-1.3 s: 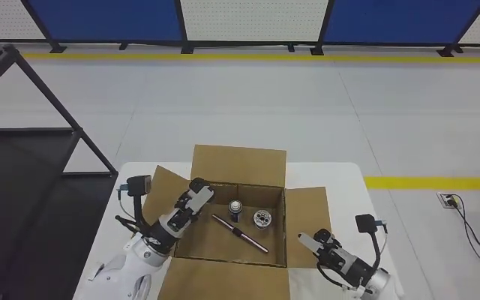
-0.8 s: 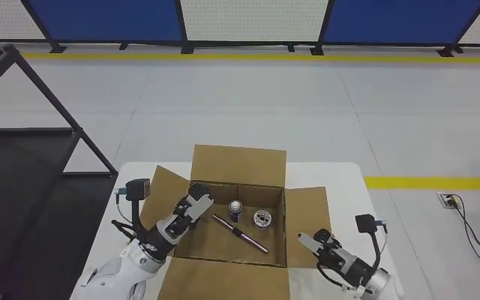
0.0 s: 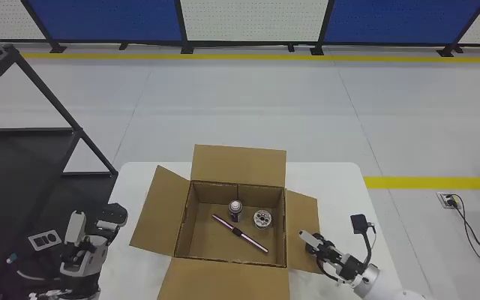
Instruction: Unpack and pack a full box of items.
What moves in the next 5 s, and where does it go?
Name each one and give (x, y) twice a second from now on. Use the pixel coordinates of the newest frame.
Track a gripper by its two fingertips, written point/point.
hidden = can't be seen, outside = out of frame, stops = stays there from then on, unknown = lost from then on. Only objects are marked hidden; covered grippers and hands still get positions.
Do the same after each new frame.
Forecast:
robot's left gripper: (117, 205)/(75, 215) (98, 211)/(51, 220) (89, 212)/(34, 222) (89, 215)/(37, 223) (96, 222)/(47, 232) (92, 222)/(45, 227) (79, 238)/(32, 241) (79, 238)/(33, 241) (77, 239)/(29, 241) (74, 240)/(23, 243) (74, 240)/(23, 243)
robot's right gripper: (301, 232)/(310, 240) (298, 237)/(302, 243) (289, 238)/(294, 245) (290, 238)/(294, 235) (272, 234)/(282, 228) (238, 244)/(264, 226) (208, 221)/(250, 205) (207, 224)/(248, 207) (204, 225)/(245, 211) (208, 216)/(249, 206) (214, 211)/(246, 205)

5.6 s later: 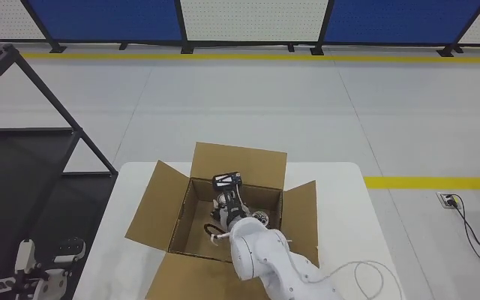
blue spray can: (223, 202) (287, 195) (368, 211) (366, 219) (363, 227) (363, 232) (362, 234) (362, 234) (362, 234) hidden hidden
robot's right gripper: (215, 200)/(228, 198) (277, 193)/(294, 192) (363, 205)/(377, 211) (370, 216)/(383, 223) (356, 218)/(370, 223) (359, 222)/(373, 227) (358, 226)/(371, 231) (353, 225)/(377, 236) (355, 213)/(395, 234) (332, 195)/(384, 203) (288, 206)/(342, 195)

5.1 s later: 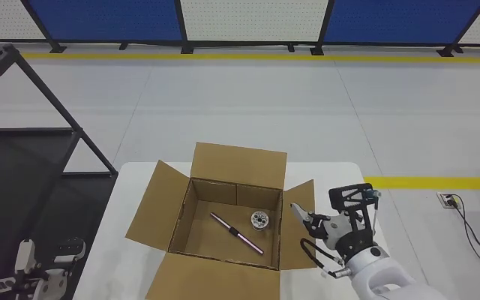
metal rod with black band: (237, 233) (237, 233) (237, 233) (237, 233) (237, 233) (237, 233) (237, 233) (237, 233) (237, 233) (233, 230) (230, 223)
robot's right gripper: (288, 206)/(342, 195) (252, 217)/(305, 188) (201, 218)/(244, 185) (201, 224)/(242, 191) (200, 242)/(234, 208) (212, 238)/(234, 216) (222, 236)/(237, 222) (226, 237)/(239, 227) (229, 237)/(237, 230) (227, 228)/(230, 226) (218, 215)/(221, 213)

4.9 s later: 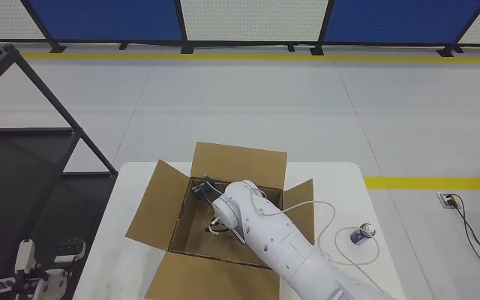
metal rod with black band: (228, 223) (236, 225) (234, 220) (236, 210) (270, 190) (328, 192) (338, 229) (341, 246) (339, 250) (333, 254) (330, 257)
robot's right gripper: (219, 217)/(221, 215) (230, 221)/(232, 219) (232, 219)/(235, 217) (221, 208)/(224, 205) (263, 186)/(266, 185) (332, 188)/(335, 187) (347, 229)/(350, 230) (338, 239)/(341, 239) (336, 247)/(339, 247) (330, 252)/(333, 252) (327, 253)/(330, 253)

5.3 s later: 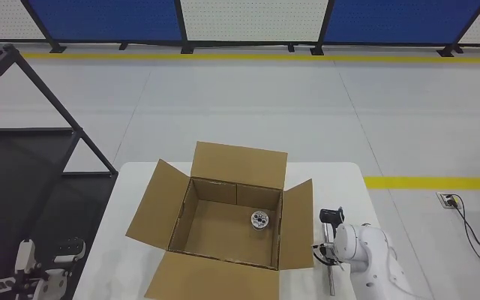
robot's right gripper: (326, 255)/(329, 255) (321, 254)/(333, 256) (326, 248)/(343, 251) (333, 237)/(372, 238) (270, 230)/(321, 195) (247, 251)/(293, 205) (226, 251)/(263, 203) (227, 237)/(256, 196) (240, 236)/(266, 198) (243, 238)/(267, 201) (245, 239)/(269, 205)

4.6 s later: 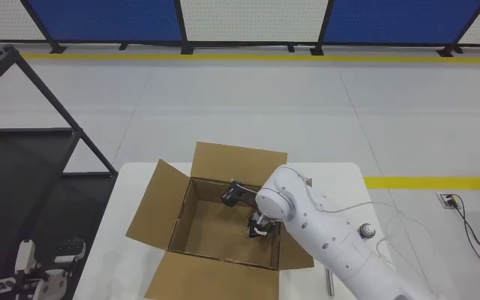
silver metal cylinder: hidden hidden hidden hidden hidden (245, 203) (249, 209) (255, 212) (261, 203) (298, 198) (360, 202)
robot's right gripper: (245, 239)/(269, 203) (245, 240)/(268, 205) (246, 241)/(269, 207) (248, 240)/(268, 211) (250, 233)/(260, 217) (242, 217)/(253, 201) (246, 218)/(257, 200) (254, 223)/(267, 203) (251, 220)/(264, 199) (285, 203)/(302, 179) (352, 214)/(371, 197)

